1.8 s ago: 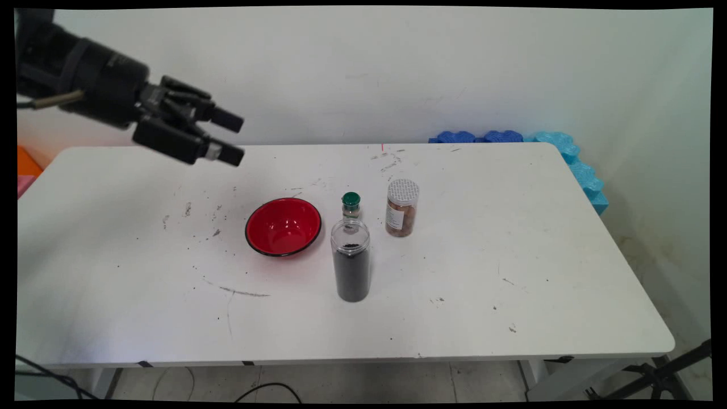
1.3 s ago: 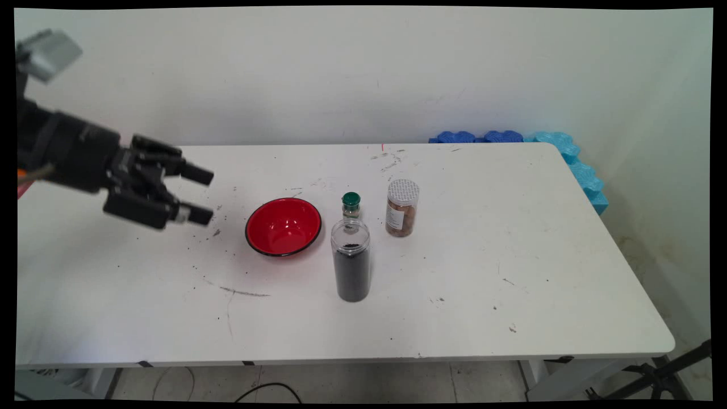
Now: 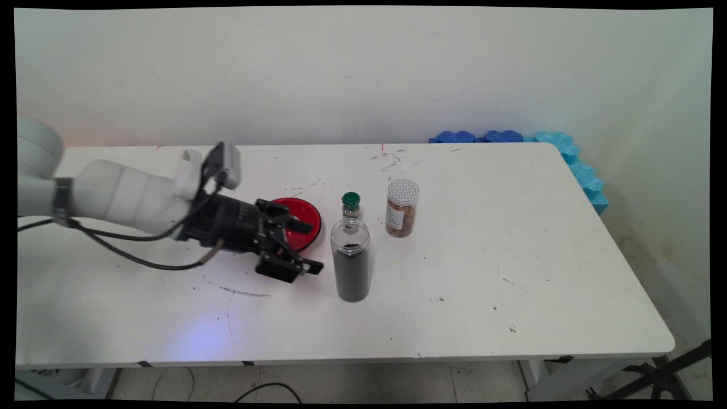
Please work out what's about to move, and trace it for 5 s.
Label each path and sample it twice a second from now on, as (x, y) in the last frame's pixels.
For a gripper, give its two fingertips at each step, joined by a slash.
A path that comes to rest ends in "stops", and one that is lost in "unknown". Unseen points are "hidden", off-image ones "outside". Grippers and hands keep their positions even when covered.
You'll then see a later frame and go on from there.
tall clear jar of black grains: (351, 260) (351, 260) (348, 255) (344, 250) (341, 245) (308, 229) (274, 212) (248, 200) (243, 207) (241, 216) (244, 222)
black two-finger gripper: (321, 269)/(311, 229) (344, 274)/(333, 234) (346, 268)/(337, 232) (348, 263)/(340, 229) (349, 257)/(343, 226) (315, 239)/(310, 210) (281, 221)/(277, 195) (254, 208)/(253, 183) (252, 211)/(251, 193) (253, 215)/(250, 205) (260, 211)/(247, 217)

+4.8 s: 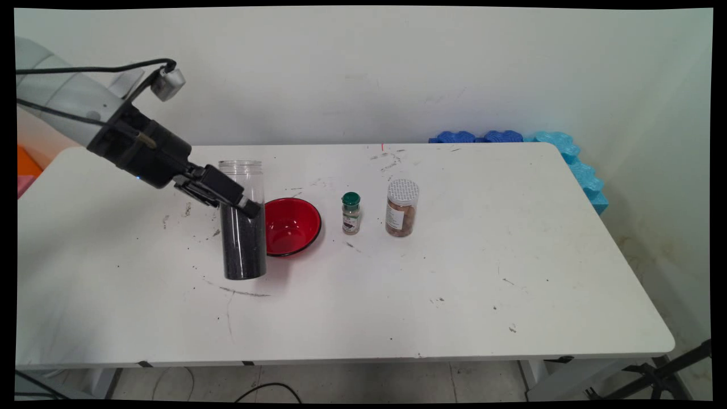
tall clear jar of black grains: (242, 220) (246, 224) (260, 232) (281, 231) (303, 219) (317, 204) (326, 190) (328, 182) (326, 178) stops
black two-finger gripper: (258, 212)/(249, 214) (262, 209)/(244, 222) (274, 215)/(249, 233) (292, 210)/(264, 236) (310, 197)/(286, 226) (320, 182)/(303, 216) (326, 169)/(315, 206) (326, 161)/(317, 200) (324, 159)/(316, 197) (320, 158)/(313, 197) (316, 159)/(309, 197)

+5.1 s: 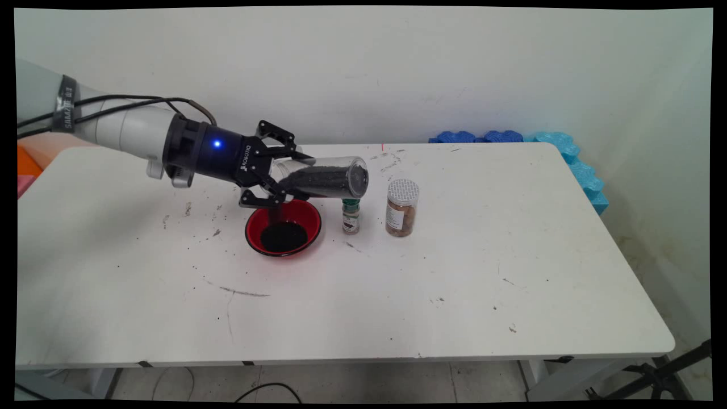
tall clear jar of black grains: (319, 177) (319, 175) (315, 181) (311, 193) (310, 201) (308, 204) (308, 201) (310, 201) (315, 202) (318, 204) (335, 210)
black two-finger gripper: (315, 159)/(308, 198) (315, 157)/(309, 196) (314, 162)/(304, 200) (314, 170)/(297, 206) (315, 177)/(293, 206) (316, 185)/(297, 200) (318, 189)/(306, 191) (319, 200)/(314, 188) (320, 215)/(320, 189) (325, 221)/(323, 191) (341, 224)/(337, 197)

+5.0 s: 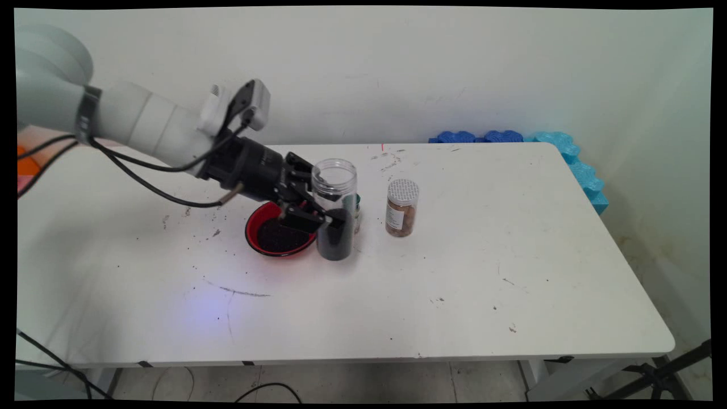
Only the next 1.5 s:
tall clear jar of black grains: (335, 210) (354, 228) (364, 242) (368, 249)
black two-finger gripper: (341, 224)/(337, 197) (362, 242)/(357, 214) (373, 254)/(366, 225) (378, 259)/(369, 231)

